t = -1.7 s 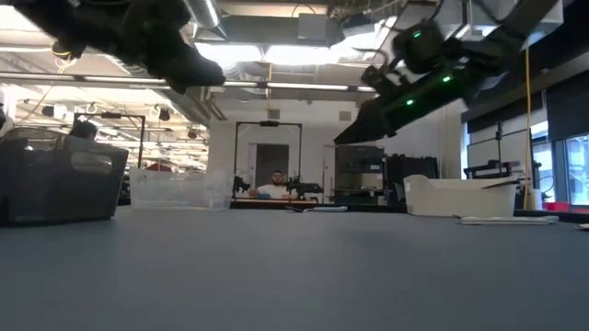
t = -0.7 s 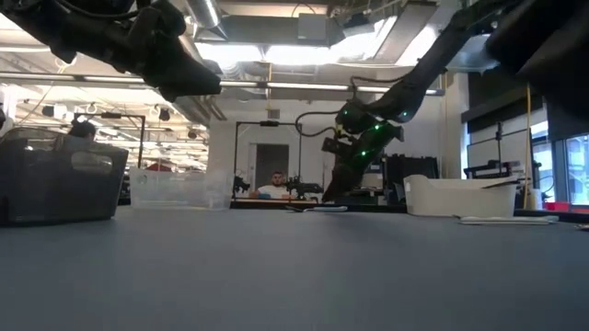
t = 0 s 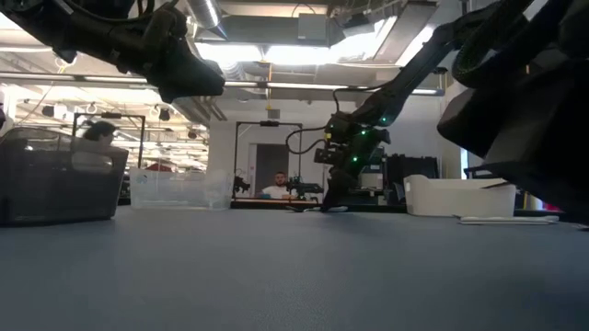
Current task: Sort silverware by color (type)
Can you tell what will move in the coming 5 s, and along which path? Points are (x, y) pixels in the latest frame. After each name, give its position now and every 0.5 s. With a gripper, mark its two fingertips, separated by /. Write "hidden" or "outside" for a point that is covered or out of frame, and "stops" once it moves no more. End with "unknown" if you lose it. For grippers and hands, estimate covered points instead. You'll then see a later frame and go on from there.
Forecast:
blue-handled spoon: (317, 210) (315, 210) (314, 206) (319, 198) (325, 212) (325, 212) (325, 212) (324, 210) (319, 200) (324, 154) (294, 79)
robot's left gripper: (223, 92)/(224, 85) (230, 65)/(231, 59) (231, 56)/(233, 49) (230, 65)/(232, 59) (230, 63)/(232, 57) (230, 64)/(232, 57) (230, 64)/(232, 58) (232, 66)/(233, 59) (238, 92)/(239, 85) (233, 87)/(233, 80) (244, 97)/(243, 91)
robot's right gripper: (323, 210)/(324, 209) (324, 210)/(324, 210) (315, 204)/(315, 203) (327, 185)/(327, 185) (331, 195)/(331, 195) (333, 207)/(332, 205) (337, 216)/(336, 216) (339, 219)/(338, 219) (333, 202)/(333, 202) (335, 157)/(335, 157) (302, 81)/(302, 81)

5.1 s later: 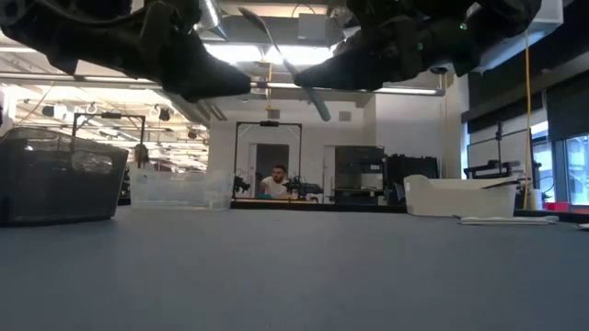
blue-handled spoon: (288, 64) (281, 57) (273, 52) (264, 58) (258, 59) (237, 56) (220, 60) (192, 58) (124, 67) (46, 85) (16, 151)
robot's left gripper: (251, 88)/(251, 83) (264, 59)/(260, 52) (266, 51)/(264, 42) (270, 55)/(268, 48) (269, 56)/(268, 55) (246, 47)/(245, 46) (226, 68)/(225, 67) (204, 64)/(204, 63) (142, 69)/(140, 68) (55, 92)/(53, 91) outside
robot's right gripper: (300, 80)/(300, 80) (287, 67)/(287, 67) (277, 62)/(277, 62) (265, 68)/(265, 68) (266, 69)/(266, 72) (350, 21)/(337, 30) outside (427, 76)/(416, 74) (438, 70)/(429, 70) stops

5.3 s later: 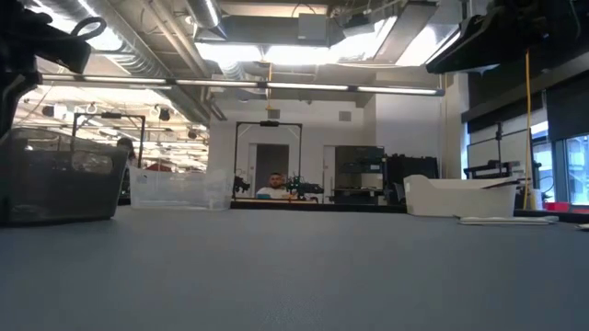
silver spoon: (538, 222) (538, 222) (538, 222) (538, 222) (539, 222) (542, 222) (541, 222) (522, 218) (493, 219) (463, 222) (463, 222)
pale blue-handled utensil: (508, 219) (508, 219) (508, 219) (508, 219) (508, 219) (512, 219) (520, 221) stops
robot's left gripper: outside (146, 61)/(142, 54) (213, 69)/(212, 66) (221, 96)/(221, 94) stops
robot's right gripper: (437, 69)/(429, 70) (437, 67)/(429, 69) (444, 103)/(441, 100) (452, 163)/(455, 161) (470, 208)/(472, 208) (482, 222)/(486, 220) (481, 222)/(482, 221) (462, 211)/(463, 211) (412, 190)/(412, 191) (401, 187)/(397, 191) (452, 215)/(450, 218)

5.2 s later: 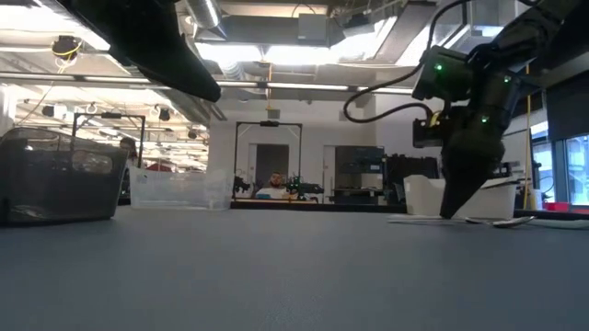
silver spoon: (463, 222) (434, 205) (404, 189) (383, 167) (374, 135) (361, 119) (346, 125) (342, 127) (338, 128) (285, 111) (218, 96)
robot's left gripper: (219, 98)/(218, 94) (219, 98)/(219, 94) (225, 103)/(225, 100) (274, 98)/(274, 101) (294, 95)/(295, 96) (309, 82)/(313, 72) (311, 76)/(316, 66) (313, 72)/(315, 67) (312, 73)/(313, 71) (260, 50)/(261, 49) (195, 49)/(196, 49)
robot's right gripper: (444, 215)/(444, 216) (438, 227)/(438, 226) (397, 205)/(396, 205) (360, 144)/(359, 144) (360, 97)/(359, 97) (339, 106)/(339, 107) (321, 103)/(321, 103) (320, 101)/(320, 102) (326, 93)/(318, 99) (383, 60)/(366, 71) (396, 83)/(378, 92)

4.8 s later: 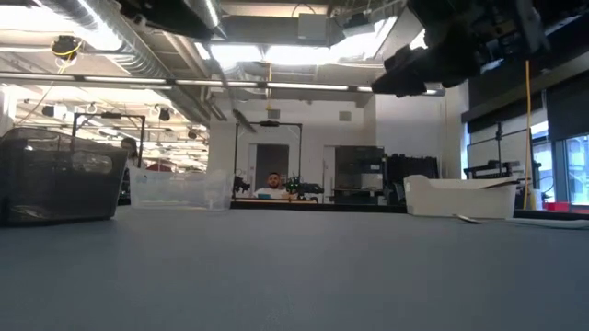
silver spoon: (224, 85) (211, 114) (198, 143) (195, 165) (192, 191) (189, 203) stops
robot's left gripper: (210, 36)/(211, 36) (177, 85)/(179, 85) (183, 120)/(185, 120) (190, 144)/(192, 145) (187, 145)/(193, 145) (196, 107)/(198, 105) (146, 62)/(138, 47) outside outside outside outside
robot's right gripper: (394, 79)/(376, 88) (389, 89)/(374, 96) (382, 90)/(369, 95) (381, 91)/(368, 96) (379, 110)/(367, 113) (380, 107)/(368, 113) (424, 75)/(402, 87) (503, 6)/(463, 38) (529, 3)/(485, 41) (534, 15)/(487, 55) (533, 4)/(485, 47)

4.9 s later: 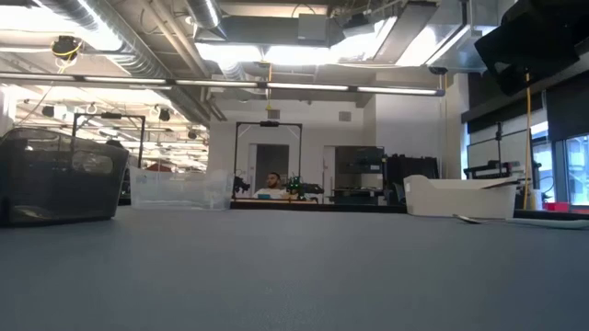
silver spoon: hidden hidden (4, 75) (75, 94) (158, 115) (224, 54) (204, 105) (196, 136) (190, 140) (187, 158) (184, 177)
robot's left gripper: outside outside outside outside (139, 149)/(135, 148) (224, 66)/(223, 65) (210, 111)/(209, 112) (194, 141)/(194, 141) (188, 142)/(188, 142) (185, 162)/(186, 162) (179, 178)/(180, 180)
robot's right gripper: (533, 4)/(485, 47) outside outside outside (445, 18)/(417, 35) (372, 66)/(365, 72) (342, 111)/(340, 111) (331, 106)/(331, 106) (339, 117)/(339, 118) (342, 122)/(341, 124) (342, 123)/(342, 125)

